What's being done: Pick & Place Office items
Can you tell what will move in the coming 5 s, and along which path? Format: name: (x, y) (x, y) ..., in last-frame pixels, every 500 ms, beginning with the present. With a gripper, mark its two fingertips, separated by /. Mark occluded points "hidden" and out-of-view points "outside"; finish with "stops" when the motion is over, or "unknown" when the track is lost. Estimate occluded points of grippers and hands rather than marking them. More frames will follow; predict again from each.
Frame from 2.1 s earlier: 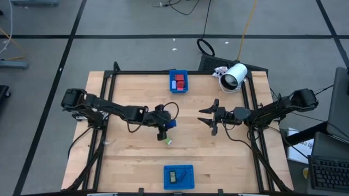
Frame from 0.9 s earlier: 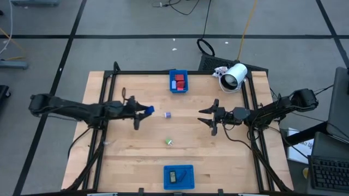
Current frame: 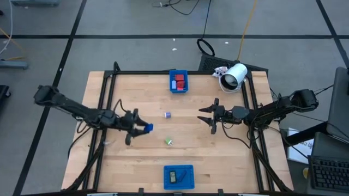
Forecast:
blue block: (148, 127) (158, 156) (167, 175) (171, 179) stops
robot's left gripper: (151, 126)/(149, 132) (160, 154)/(157, 160) (174, 174)/(171, 180) (177, 178)/(173, 184) (177, 177)/(173, 184) (179, 176)/(176, 183) (179, 171)/(175, 182) (173, 161)/(169, 171) (168, 141)/(168, 148) (171, 133)/(171, 140) (171, 133)/(171, 141)

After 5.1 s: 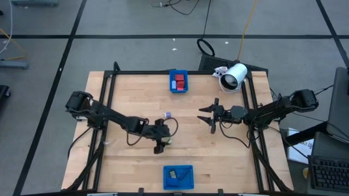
robot's left gripper: (170, 134)/(170, 143) (169, 137)/(169, 147) (169, 141)/(168, 150) (171, 142)/(170, 151) (171, 143)/(170, 150) (171, 142)/(171, 146) (171, 140)/(171, 144) (171, 139)/(171, 144) (172, 137)/(173, 146) (174, 137)/(173, 146) (174, 139)/(174, 143)

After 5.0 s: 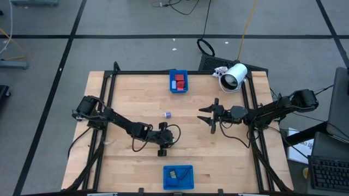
green and white plug: hidden (172, 139) (175, 133) (178, 130) (178, 129) (179, 128) (179, 126) (178, 119) (177, 102) (177, 85) hidden
robot's left gripper: (174, 139)/(174, 143) (174, 136)/(174, 140) (180, 132)/(180, 137) (182, 129)/(182, 133) (181, 130)/(182, 133) (182, 126)/(183, 130) (182, 124)/(183, 128) (182, 119)/(183, 123) (179, 98)/(180, 102) (177, 80)/(180, 82) (178, 75)/(181, 77)
robot's right gripper: (197, 116)/(198, 110) (197, 116)/(198, 110) (197, 116)/(198, 110) (194, 129)/(194, 122) (177, 135)/(177, 124) (176, 133)/(176, 123) (176, 131)/(177, 123) (176, 128)/(178, 118) (182, 129)/(183, 120) (194, 124)/(195, 115) (195, 122)/(196, 113)

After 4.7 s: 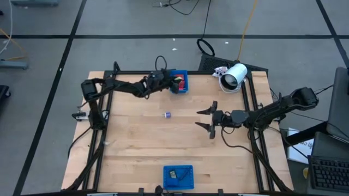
purple and white plug: (167, 115) (167, 115) (167, 115) (167, 115) (167, 115) hidden hidden hidden hidden (176, 113) (175, 107)
robot's left gripper: (178, 78)/(181, 80) (176, 73)/(180, 76) (182, 81)/(185, 85) (174, 104)/(176, 112) (169, 111)/(170, 118) (167, 111)/(168, 118) (168, 112)/(169, 118) (169, 114)/(169, 118) (169, 114)/(169, 118) (179, 112)/(180, 116) (177, 105)/(178, 109)

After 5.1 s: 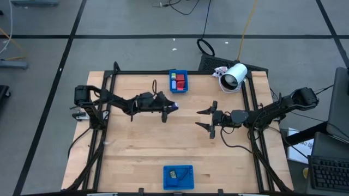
purple and white plug: (175, 106) (177, 88) (179, 80) (180, 78) (181, 77) stops
robot's left gripper: (177, 104)/(178, 108) (180, 87)/(183, 90) (175, 75)/(179, 77) (179, 78)/(182, 80) (178, 74)/(183, 77) (178, 94)/(181, 97) (162, 109)/(164, 114) (142, 110)/(142, 116) (131, 104)/(131, 110) (135, 107)/(135, 113) (137, 110)/(137, 116)

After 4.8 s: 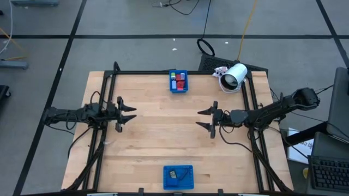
robot's right gripper: (196, 122)/(197, 113) (210, 116)/(211, 106) (216, 117)/(217, 108) (222, 116)/(221, 107) (218, 117)/(219, 108) stops

